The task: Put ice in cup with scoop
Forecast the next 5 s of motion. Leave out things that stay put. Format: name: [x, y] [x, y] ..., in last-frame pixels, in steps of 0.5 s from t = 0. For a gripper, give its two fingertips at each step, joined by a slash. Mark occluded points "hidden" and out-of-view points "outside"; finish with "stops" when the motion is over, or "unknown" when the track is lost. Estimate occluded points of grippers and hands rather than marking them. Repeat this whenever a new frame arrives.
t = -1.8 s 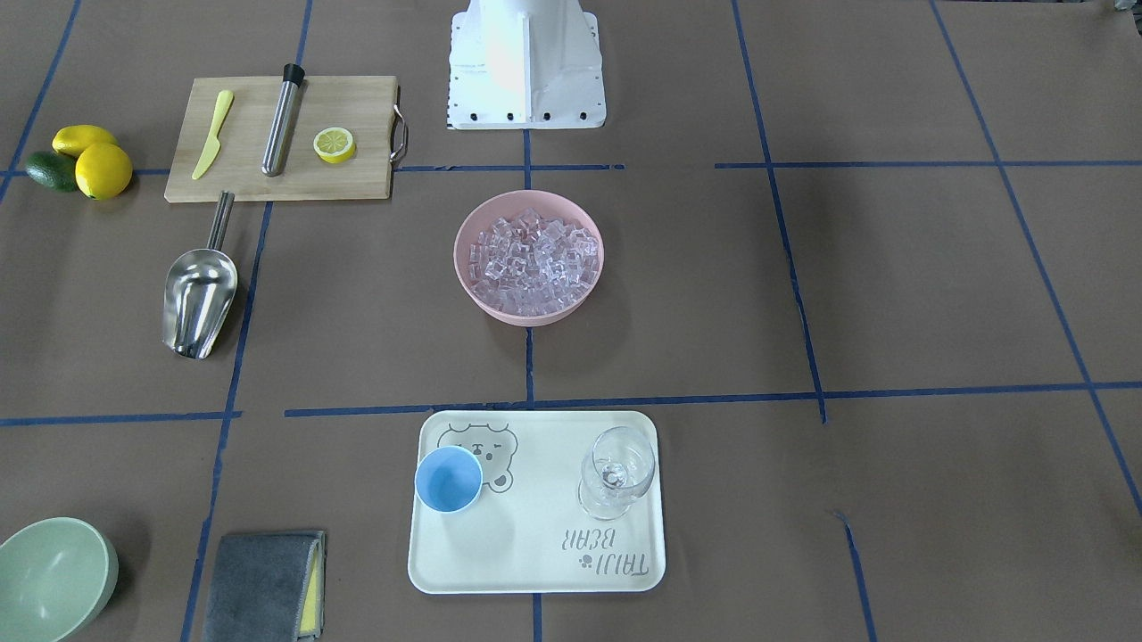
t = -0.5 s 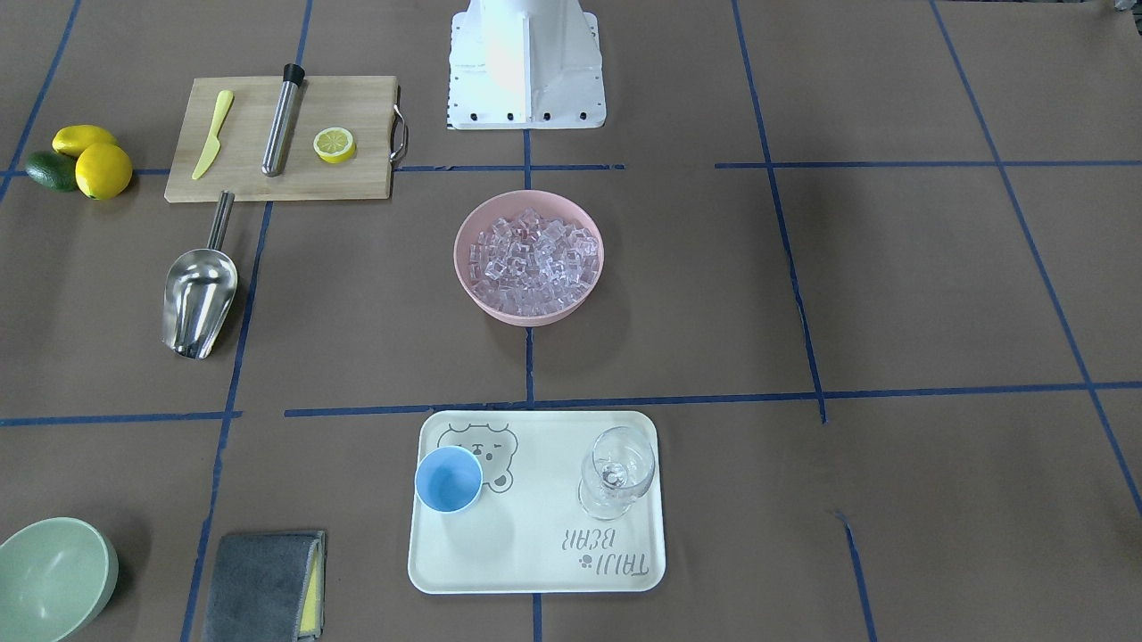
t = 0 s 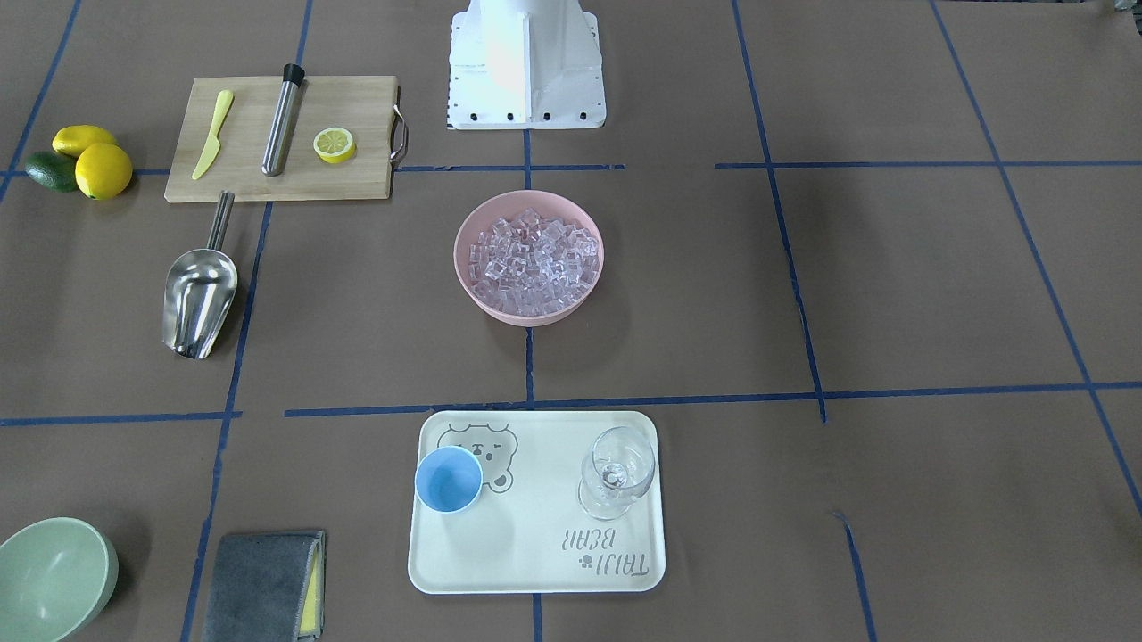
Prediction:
robot's left gripper: outside outside outside [1109, 329]/[1036, 282] [952, 334]/[902, 278] [808, 326]/[779, 267] [706, 300]/[690, 243] [645, 296]/[636, 244] [617, 301]/[607, 252] [609, 302]/[598, 252] [608, 302]/[597, 253]
robot's right gripper: outside outside outside outside outside outside outside outside outside outside [97, 220]/[25, 231]

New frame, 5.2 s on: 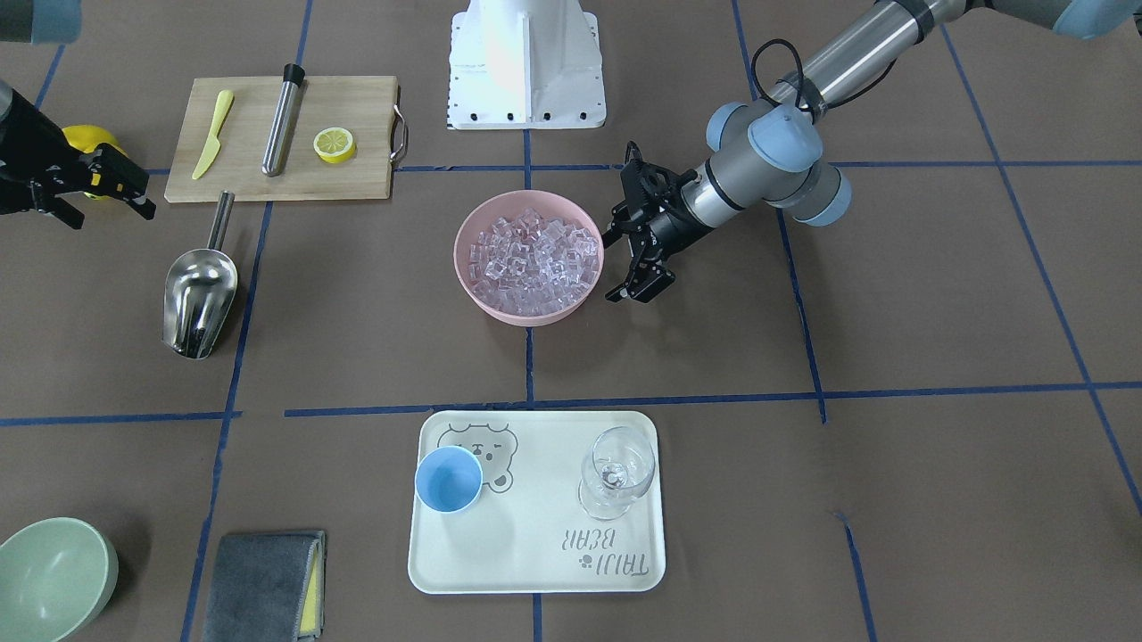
metal scoop: [200, 291] [200, 291] [200, 291] [200, 291] [200, 291] [213, 285] [228, 278] [283, 265] [339, 252] [396, 238] [423, 221]
robot's right gripper: [147, 215]/[79, 224] [201, 205]/[138, 209] [248, 211]/[193, 210] [247, 212]/[204, 211] [245, 215]/[211, 214] [238, 213]/[224, 213] [247, 201]/[233, 203] [258, 207]/[244, 214] [308, 209]/[295, 219] [324, 180]/[312, 191] [335, 139]/[323, 149]

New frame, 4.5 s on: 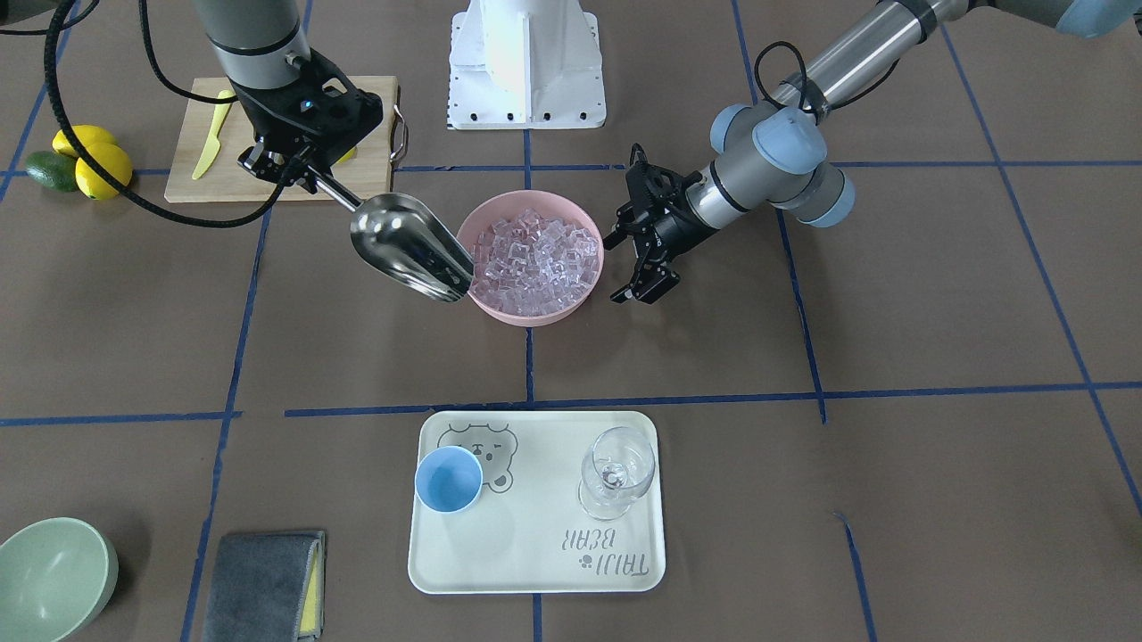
metal scoop: [400, 237] [424, 220] [449, 203] [463, 196] [469, 201] [480, 211] [492, 220] [501, 229] [497, 233] stops
robot's right gripper: [324, 178]/[312, 188] [336, 136]/[324, 146] [364, 116]/[353, 126] [392, 118]/[382, 128] [398, 119]/[388, 128] [405, 122]/[396, 132] [426, 152]/[418, 161] [433, 172]/[424, 182] [421, 184]/[413, 194] [414, 192]/[406, 202] [413, 197]/[404, 207]

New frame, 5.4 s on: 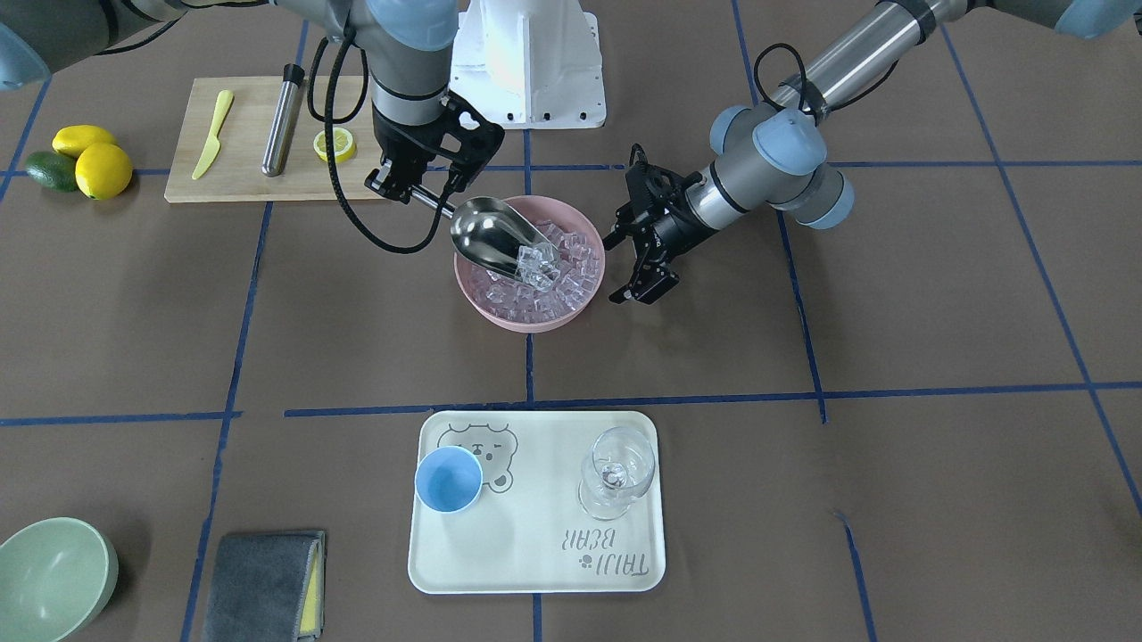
metal scoop: [491, 232] [483, 225] [439, 253] [421, 300] [410, 351] [399, 399] [380, 399] [361, 399] [352, 399] stops
small cluster of clear ice cubes: [537, 266] [526, 256] [481, 292] [455, 339] [436, 389] [418, 436] [430, 453] [441, 469] [449, 478] [454, 481] [457, 483]
robot's right gripper: [412, 189]/[404, 199] [402, 175]/[392, 186] [374, 183]/[361, 194] [356, 213]/[340, 222] [354, 264]/[337, 272] [337, 296]/[320, 305] [295, 305]/[280, 316] [271, 305]/[256, 317] [250, 305]/[235, 318] [247, 306]/[232, 319] [241, 318]/[227, 333]

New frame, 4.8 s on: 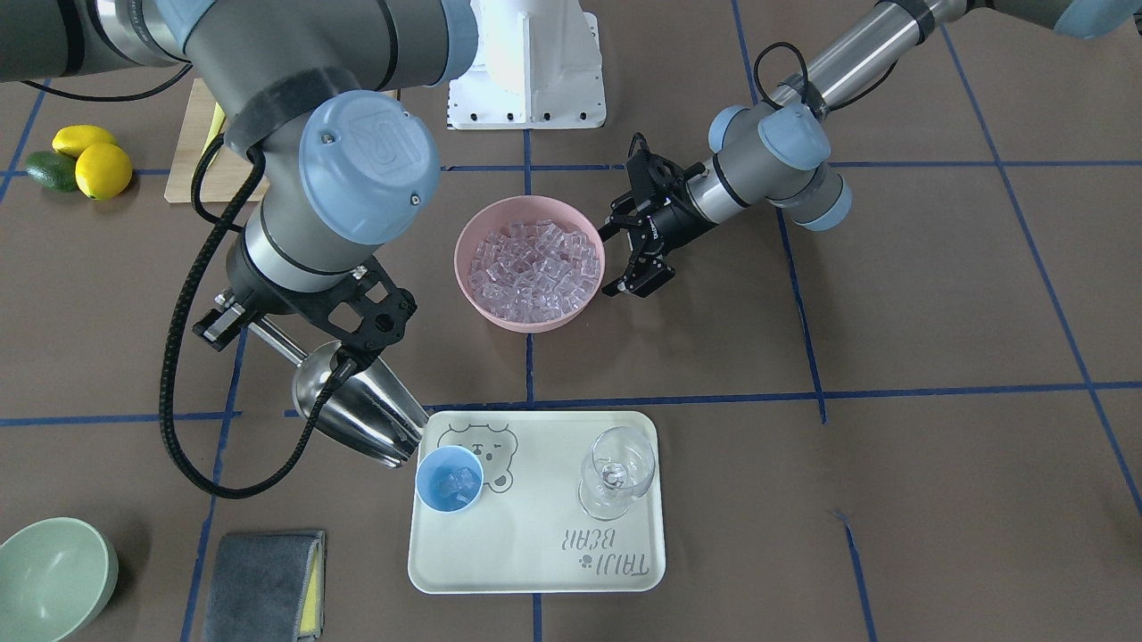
metal scoop: [350, 398] [348, 403] [347, 409] [303, 392] [220, 354] [153, 309] [140, 288] [168, 293] [197, 298] [202, 294] [208, 289]
robot's right gripper: [245, 308]/[230, 322] [239, 325]/[226, 342] [241, 326]/[228, 342] [210, 311]/[193, 325] [197, 250]/[176, 256] [181, 188]/[162, 188] [164, 182]/[147, 180] [194, 202]/[180, 200] [236, 216]/[222, 215] [249, 211]/[236, 210] [247, 210]/[234, 209]

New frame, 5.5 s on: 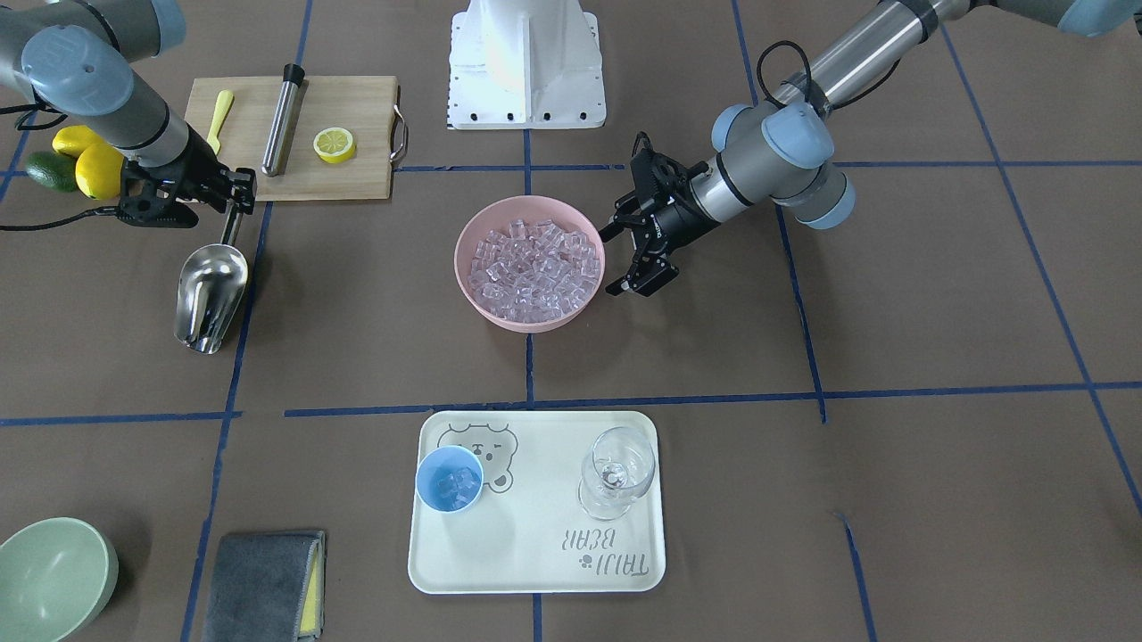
robot's left gripper: [608, 295]/[598, 246] [609, 295]/[598, 245] [616, 299]/[605, 249] [655, 314]/[640, 264] [777, 345]/[752, 289] [962, 381]/[909, 326] [1134, 368]/[1063, 326] outside outside outside outside
robot's right gripper: [248, 209]/[230, 208] [266, 208]/[207, 207] [205, 234]/[140, 237] [42, 260]/outside outside outside outside stops

